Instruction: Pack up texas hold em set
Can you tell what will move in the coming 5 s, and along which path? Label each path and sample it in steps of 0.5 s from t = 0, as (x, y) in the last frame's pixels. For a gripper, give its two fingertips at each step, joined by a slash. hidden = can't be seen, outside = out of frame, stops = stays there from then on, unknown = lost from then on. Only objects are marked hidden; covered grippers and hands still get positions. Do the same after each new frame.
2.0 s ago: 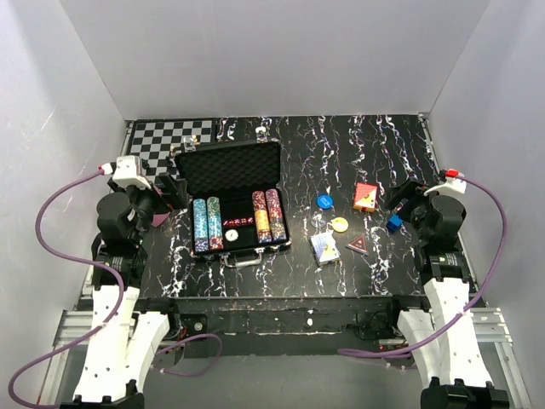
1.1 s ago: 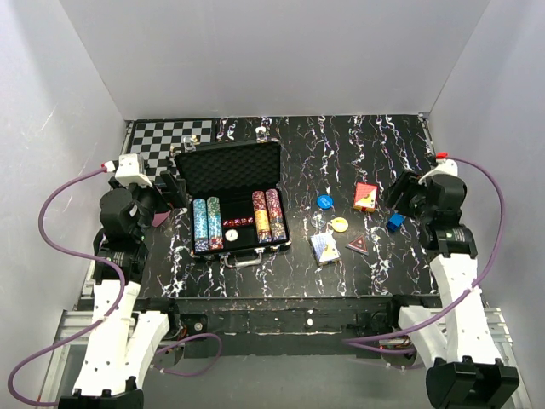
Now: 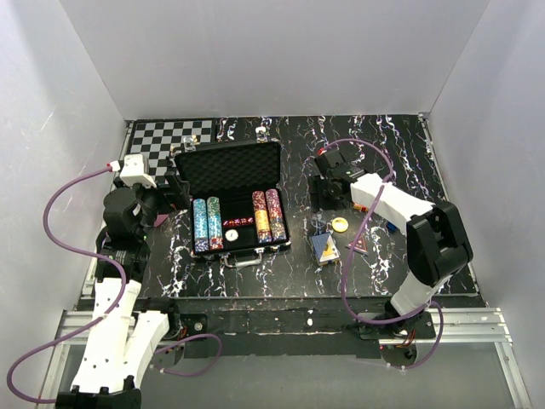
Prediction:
clear round dealer button: (318, 221) (318, 221) (319, 222) (320, 222) (322, 223) (323, 223) (323, 223) (323, 223) (323, 223) (322, 224) (296, 222)
robot's left gripper: (154, 184)/(187, 181) (154, 184)/(187, 181) (155, 184)/(188, 182) (155, 184)/(188, 182) (158, 184)/(191, 182) (164, 184)/(196, 184) stops
robot's right gripper: (314, 211)/(333, 209) (311, 221)/(328, 219) (311, 219)/(328, 216) (312, 218)/(325, 216) (317, 214)/(324, 213) (312, 218)/(332, 216) (311, 224)/(333, 221) (314, 223)/(334, 221) (317, 222)/(331, 221) (317, 222)/(331, 221) (299, 215)/(313, 212)

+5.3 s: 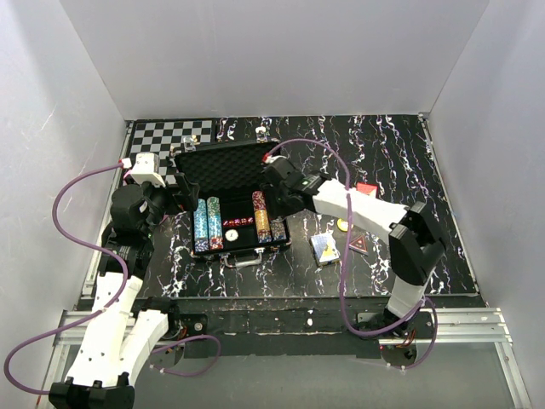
clear round dealer button: (278, 220) (254, 231) (247, 237) stops
robot's left gripper: (166, 185)/(198, 184) (165, 185)/(198, 184) (165, 185)/(198, 184) (165, 185)/(198, 184) (165, 185)/(198, 184) (165, 185)/(198, 184) (165, 187)/(197, 185) (196, 210)/(222, 206) (230, 230)/(256, 225) (231, 238)/(259, 232) (234, 237)/(261, 231)
robot's right gripper: (269, 216)/(283, 211) (247, 233)/(260, 227) (241, 240)/(253, 233) (240, 237)/(252, 230) (239, 238)/(253, 230) (235, 239)/(253, 229) (233, 223)/(253, 212) (280, 207)/(301, 203) (294, 210)/(315, 208) (297, 207)/(318, 206) (299, 209)/(320, 207)

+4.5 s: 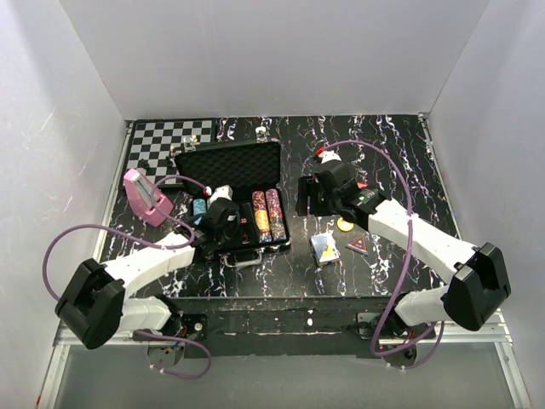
robot's left gripper: (232, 237)/(259, 231) (234, 238)/(261, 231) (234, 237)/(261, 230) (238, 236)/(264, 230) (238, 212)/(266, 209) (208, 196)/(238, 192) (181, 187)/(214, 186) (181, 191)/(214, 191) stops
robot's right gripper: (297, 207)/(318, 206) (299, 208)/(320, 207) (300, 210)/(321, 209) (300, 210)/(321, 209) (301, 210)/(324, 208) (320, 203)/(344, 202) (350, 214)/(374, 218) (352, 217)/(375, 223) (352, 189)/(374, 196) (359, 198)/(381, 204) (355, 196)/(376, 202)

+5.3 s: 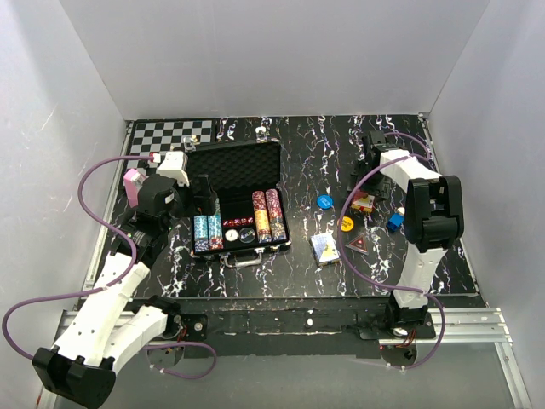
red card deck box: (364, 199) (363, 199) (356, 202) (329, 208) (297, 224) (296, 228) (296, 227) hidden hidden (295, 227) (295, 228)
robot's left gripper: (183, 192)/(215, 193) (183, 192)/(215, 193) (189, 192)/(220, 194) (223, 204)/(247, 202) (238, 220)/(258, 212) (238, 220)/(257, 213) (236, 221)/(256, 215) (232, 217)/(254, 213) (231, 214)/(253, 211) (228, 212)/(251, 209) (210, 195)/(237, 196)
robot's right gripper: (353, 197)/(374, 202) (354, 199)/(373, 203) (346, 205)/(365, 205) (322, 211)/(340, 205) (293, 228)/(308, 218) (292, 239)/(309, 229) (290, 233)/(312, 223) (290, 233)/(311, 218) (288, 235)/(306, 217) (293, 233)/(312, 216) (303, 246)/(320, 229)

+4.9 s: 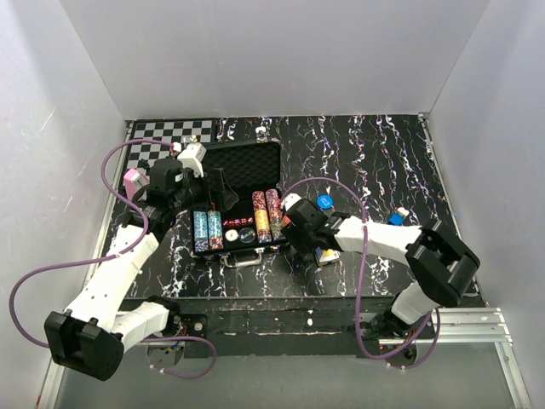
red card deck box: (295, 228) hidden (298, 213) hidden (269, 212) (266, 213) (260, 214) (239, 200) (222, 189) (227, 197) (231, 200)
robot's left gripper: (211, 196)/(238, 197) (207, 195)/(234, 195) (206, 193)/(232, 193) (218, 203)/(240, 194) (248, 204)/(260, 183) (262, 223)/(273, 201) (269, 217)/(271, 212) (244, 200)/(246, 196) (223, 187)/(226, 184) (226, 200)/(230, 197) (233, 200)/(237, 197)
robot's right gripper: (302, 245)/(320, 229) (302, 236)/(315, 222) (302, 219)/(303, 218) (306, 206)/(310, 203) (287, 214)/(291, 209) (269, 217)/(272, 213) (269, 220)/(271, 215) (271, 224)/(284, 204) (278, 225)/(296, 206) (283, 227)/(302, 209) (285, 227)/(306, 211)

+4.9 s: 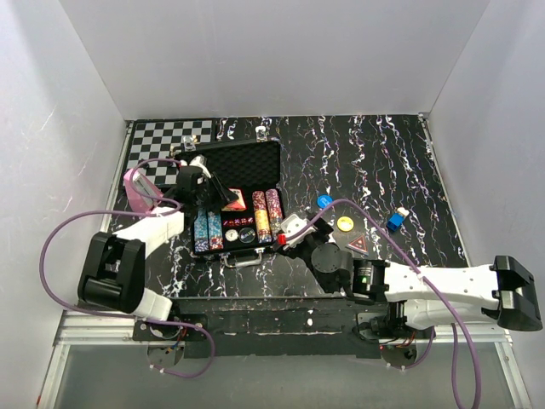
red card deck box: (231, 199) (234, 206) stops
robot's left gripper: (233, 199)/(237, 196) (236, 205)/(240, 203) (232, 209)/(247, 200) (212, 204)/(238, 193) (211, 201)/(238, 192) (220, 209)/(245, 200) (223, 211)/(249, 203) (222, 207)/(249, 201) (212, 193)/(241, 192) (197, 196)/(228, 198) (192, 195)/(223, 196)
robot's right gripper: (285, 228)/(305, 211) (288, 230)/(308, 213) (289, 231)/(310, 215) (289, 232)/(310, 216) (289, 232)/(309, 216) (290, 233)/(310, 218) (291, 233)/(312, 218) (294, 230)/(317, 216) (319, 220)/(344, 212) (318, 244)/(345, 242) (316, 252)/(342, 249)

